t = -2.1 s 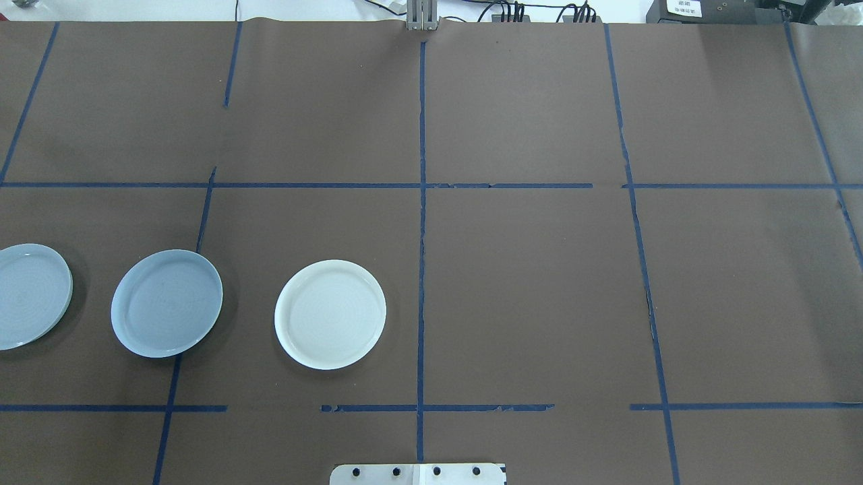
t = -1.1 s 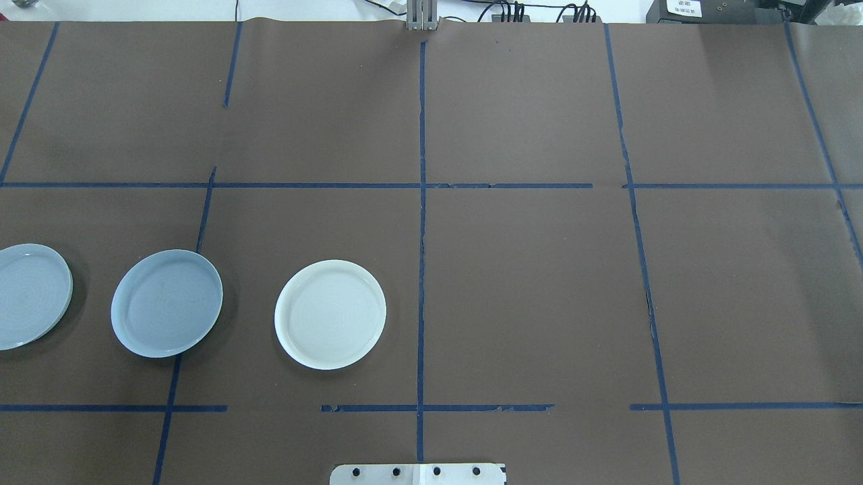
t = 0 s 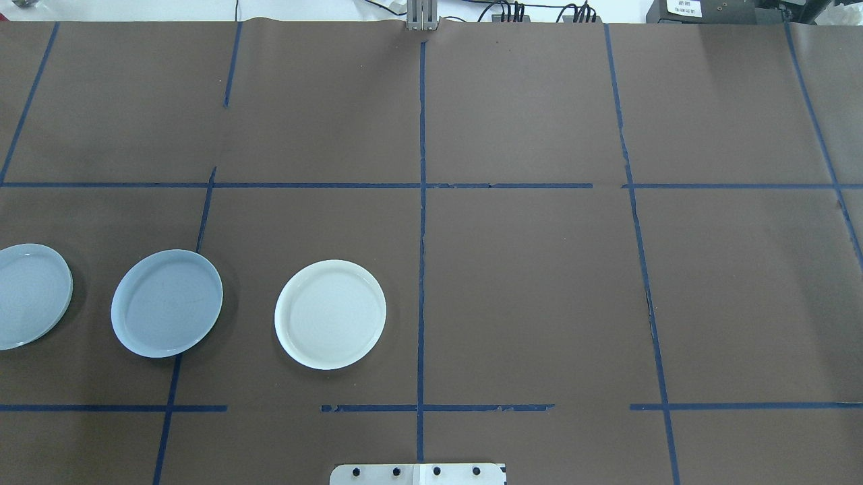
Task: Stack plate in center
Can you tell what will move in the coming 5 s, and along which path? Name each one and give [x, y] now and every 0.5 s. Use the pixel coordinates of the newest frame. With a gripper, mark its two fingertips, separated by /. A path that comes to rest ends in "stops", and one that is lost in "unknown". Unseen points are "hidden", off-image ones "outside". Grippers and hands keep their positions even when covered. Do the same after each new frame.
light blue plate: [13, 296] [13, 296] [14, 296] [17, 298] [23, 298] [27, 269] [71, 258] [125, 283] [156, 294] [164, 302] [167, 303]
gripper: outside outside outside outside outside outside [26, 261]/[22, 264] [78, 289]/[74, 291] [109, 300]/[105, 303] [117, 300]/[106, 304] [130, 290]/[86, 304]

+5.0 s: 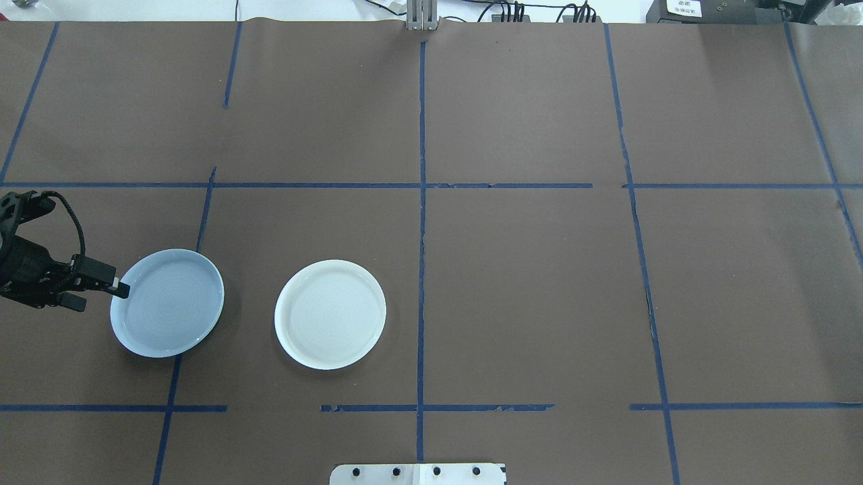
white plate: [330, 314] [330, 314] [330, 314] [330, 314] [330, 314] [330, 314] [330, 314] [330, 314] [326, 317] [257, 301] [192, 297]
gripper: [127, 291]/[84, 304] [177, 285]/[130, 304] [256, 296]/[208, 320] [291, 302]/[243, 327] [295, 318]/[262, 336] [291, 327]/[274, 336] [289, 330]/[280, 334] [286, 330]/[281, 334] [275, 333]/[270, 337] [204, 312]/[199, 316] [138, 301]/[134, 305]

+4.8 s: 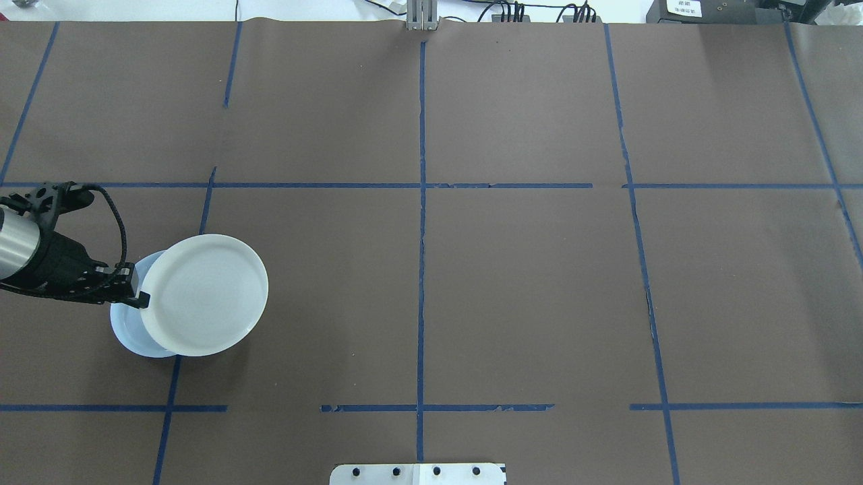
white plate: [204, 295] [169, 300] [154, 302] [161, 302] stops
gripper: [148, 300]/[144, 304] [117, 302]/[113, 305] [103, 304]/[99, 307] [105, 303]/[98, 306] [113, 290]/[74, 301] [62, 262]/[26, 276] [31, 247]/[0, 261] outside outside outside outside

